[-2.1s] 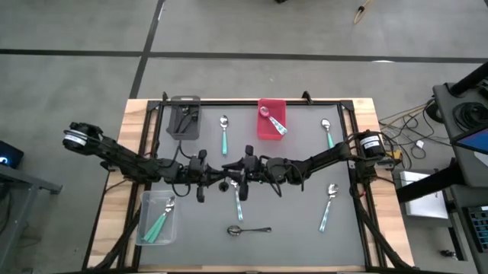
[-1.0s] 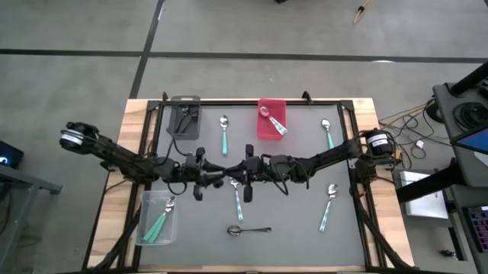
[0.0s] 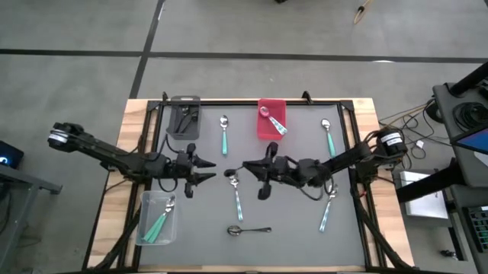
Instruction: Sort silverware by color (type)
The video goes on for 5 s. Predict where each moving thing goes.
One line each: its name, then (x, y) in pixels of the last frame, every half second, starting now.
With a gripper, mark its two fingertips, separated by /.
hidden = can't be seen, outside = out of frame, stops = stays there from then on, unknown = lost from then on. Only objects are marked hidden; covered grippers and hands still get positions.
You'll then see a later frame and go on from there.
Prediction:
dark metal spoon: (240, 169) (243, 170) (243, 170) (243, 170) (238, 169) (231, 166) (225, 165) (222, 166) (222, 165) (224, 165) (226, 165)
robot's left gripper: (216, 167)/(216, 174) (223, 170)/(223, 178) (232, 169)/(232, 179) (235, 174)/(235, 174) (230, 171)/(230, 172) (213, 164)/(213, 164) (208, 162)/(208, 162) (209, 163)/(209, 163) (209, 163)/(209, 163) (212, 165)/(212, 165) (212, 165)/(213, 168)
robot's right gripper: (243, 164)/(243, 164) (248, 166)/(248, 165) (248, 166)/(248, 166) (247, 167)/(247, 167) (246, 167)/(248, 161) (253, 168)/(257, 161) (238, 173)/(241, 165) (224, 173)/(226, 165) (227, 167)/(229, 161) (227, 164)/(228, 163) (228, 165)/(228, 165)

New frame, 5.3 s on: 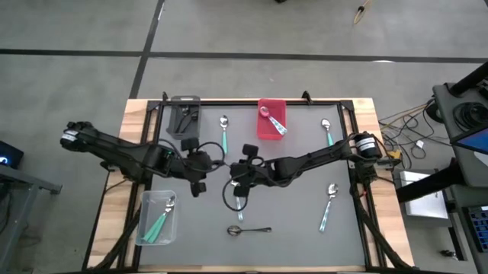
dark metal spoon: (227, 165) (231, 161) (233, 158) (226, 162) (223, 163) (223, 161) (222, 160) (221, 159) (215, 154) (198, 120) (190, 115)
robot's left gripper: (211, 162)/(212, 168) (203, 146)/(205, 154) (208, 156)/(210, 164) (209, 154)/(212, 162) (211, 158)/(214, 167) (219, 162)/(223, 170) (222, 153)/(227, 157) (225, 156)/(226, 156) (218, 152)/(218, 152) (203, 123)/(203, 123) (185, 110)/(185, 110)
robot's right gripper: (230, 165)/(230, 165) (231, 160)/(231, 160) (233, 160)/(233, 160) (226, 159)/(226, 159) (216, 161)/(216, 161) (218, 159)/(218, 159) (221, 153)/(221, 153) (220, 154)/(220, 154) (219, 156)/(222, 150) (233, 149)/(238, 142) (262, 149)/(264, 143)

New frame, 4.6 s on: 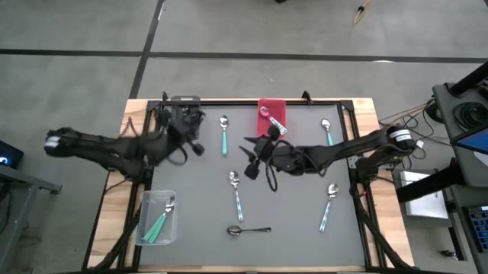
dark metal spoon: (194, 113) (189, 115) (183, 117) (179, 119) (181, 120) stops
robot's left gripper: (202, 117)/(202, 117) (180, 112)/(180, 112) (178, 117)/(178, 117) (182, 114)/(182, 114) (185, 115)/(185, 115) (186, 118)/(186, 118) (185, 120)/(185, 120) (183, 119)/(183, 119) (183, 124)/(183, 124) stops
robot's right gripper: (239, 146)/(243, 139) (262, 151)/(264, 144) stops

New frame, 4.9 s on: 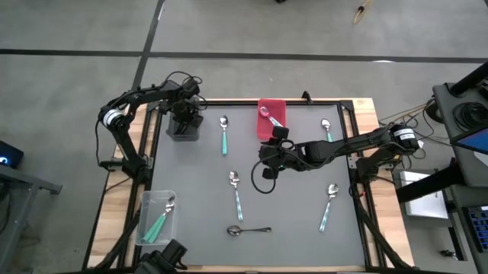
spoon with blue patterned handle: (329, 206) (329, 206) (329, 206) (329, 206) (329, 206) (329, 206) (329, 206) (328, 206) (327, 206) (323, 207) (306, 200)
robot's left gripper: (186, 125)/(186, 126) (184, 124)/(186, 125) (198, 110)/(200, 112) (216, 136)/(217, 139) (220, 156)/(220, 159) (220, 170)/(220, 173) (221, 177)/(220, 181) stops
robot's right gripper: (259, 151)/(261, 144) (259, 151)/(261, 144) (260, 153)/(263, 147) (257, 170)/(260, 165) (275, 194)/(279, 190) (299, 208)/(304, 204) (322, 212)/(328, 209) (329, 205)/(336, 204) (325, 208)/(330, 207) (325, 209)/(326, 208) (305, 202)/(306, 202)

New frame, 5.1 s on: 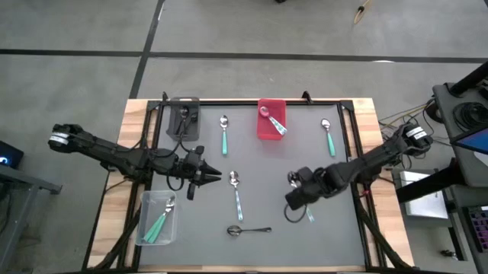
spoon with blue patterned handle: (301, 197) (273, 176) (256, 166) (253, 162) (251, 149) (260, 125) (267, 120) (272, 117) (277, 118) (274, 118) (272, 117)
robot's left gripper: (221, 175)/(221, 178) (224, 178)/(224, 181) (228, 172)/(228, 176) (228, 165)/(228, 174) (226, 167)/(227, 176) (225, 167)/(226, 176) (222, 146)/(225, 155) (208, 133)/(212, 142) (201, 125)/(206, 134) stops
robot's right gripper: (300, 198)/(300, 198) (275, 176)/(275, 175) (250, 160)/(250, 159) (250, 160)/(250, 159) (246, 149)/(246, 149) (257, 124)/(257, 123) (266, 122)/(267, 121) (273, 117)/(273, 117) (276, 119)/(277, 119) (273, 118)/(274, 118) (271, 117)/(271, 117)

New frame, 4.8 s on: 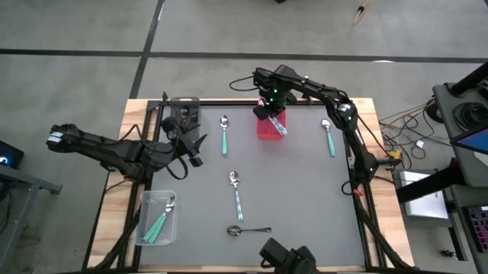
robot's left gripper: (201, 125)/(206, 134) (201, 125)/(206, 134) (201, 125)/(206, 134) (201, 125)/(206, 134) (201, 125)/(206, 134) (201, 125)/(206, 134) (201, 125)/(206, 134) (199, 127)/(205, 136) (206, 142)/(210, 150) (214, 149)/(219, 157) (221, 140)/(226, 146)
robot's right gripper: (272, 118)/(272, 117) (270, 117)/(270, 117) (269, 117)/(269, 116) (273, 119)/(274, 118) (274, 121)/(274, 120) (272, 120)/(274, 120) (267, 114)/(269, 113) (251, 122)/(252, 121) (238, 140)/(239, 138) (244, 146)/(245, 144) (256, 145)/(256, 143)

